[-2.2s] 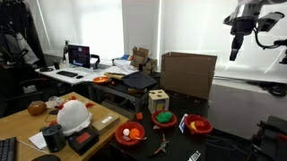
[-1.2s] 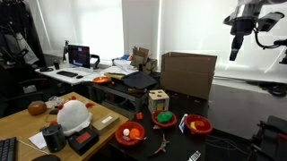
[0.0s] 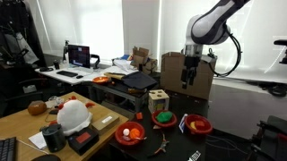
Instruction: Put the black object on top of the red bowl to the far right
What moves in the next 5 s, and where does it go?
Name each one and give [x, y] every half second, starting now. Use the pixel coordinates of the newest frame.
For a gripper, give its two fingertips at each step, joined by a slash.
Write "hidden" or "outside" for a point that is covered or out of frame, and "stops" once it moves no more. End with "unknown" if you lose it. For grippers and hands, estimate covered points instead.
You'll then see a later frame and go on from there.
gripper: [191, 85]/[185, 88] [180, 96]/[173, 100] [172, 105]/[164, 109] [169, 107]/[160, 110] [167, 110]/[158, 114] [165, 111]/[156, 114] [163, 108]/[155, 112] stops

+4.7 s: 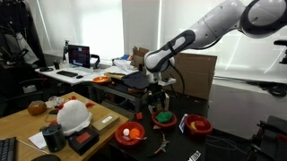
gripper: [163, 107]/[155, 111] [160, 112]/[151, 116] [159, 126]/[149, 130] [164, 133]/[153, 138] [169, 142]/[157, 146] [169, 149]/[155, 151] [174, 156]/[159, 154] [170, 153]/[154, 148] [170, 148]/[154, 144] [169, 149]/[154, 146] [172, 144]/[157, 141]

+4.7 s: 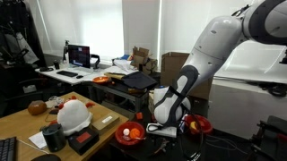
black and orange pliers: [162, 145] [162, 145] [162, 145] [161, 145] [160, 145] [156, 144] [154, 144] [156, 143] [158, 141] [162, 134] [164, 132]
gripper: [171, 148]/[156, 144] [171, 143]/[157, 141] [168, 147]/[154, 145] [168, 149]/[154, 147] [165, 150]/[157, 149] [160, 149]/[157, 149] [158, 148]/[158, 148] [159, 148]/[159, 148] [161, 146]/[161, 146] [163, 139]/[163, 139] [163, 137]/[163, 137]

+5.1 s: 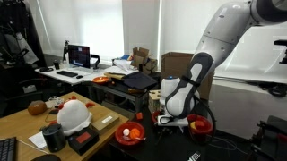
black and orange pliers: [164, 132] [166, 129] [170, 126] [176, 121] [180, 117] [185, 115] [189, 117] [192, 117] [195, 117] stops
gripper: [164, 137]/[164, 137] [164, 133]/[164, 133] [168, 131]/[168, 131] [173, 127]/[173, 127] [178, 122]/[178, 122] [182, 119]/[182, 119] [188, 121]/[188, 121] [192, 121]/[192, 121] [197, 121]/[197, 121] [201, 122]/[201, 122] [203, 120]/[203, 120]

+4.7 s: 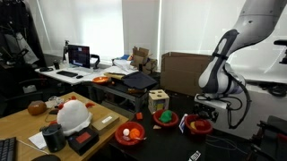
gripper: [202, 122]/[202, 122] [201, 118]/[201, 118] [200, 114]/[200, 114] [199, 120]/[199, 120] [200, 122]/[200, 122] [201, 120]/[201, 120] [198, 120]/[198, 120] [198, 122]/[198, 122] [199, 122]/[199, 122] [198, 120]/[198, 120] [201, 120]/[201, 120]

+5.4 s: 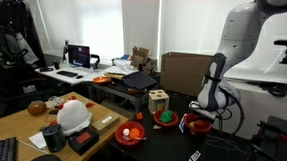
black and orange pliers: [198, 118] [200, 121] [200, 123] [199, 123] [195, 122] [193, 122] stops
gripper: [202, 121]/[202, 121] [203, 121]/[201, 120] [206, 123]/[197, 118] [205, 120]/[192, 113] [197, 114]/[185, 108] [193, 115]/[181, 108] [181, 112]/[168, 108] [180, 110]/[167, 109] [186, 108]/[175, 110] [195, 102]/[184, 104] [202, 96]/[191, 98]

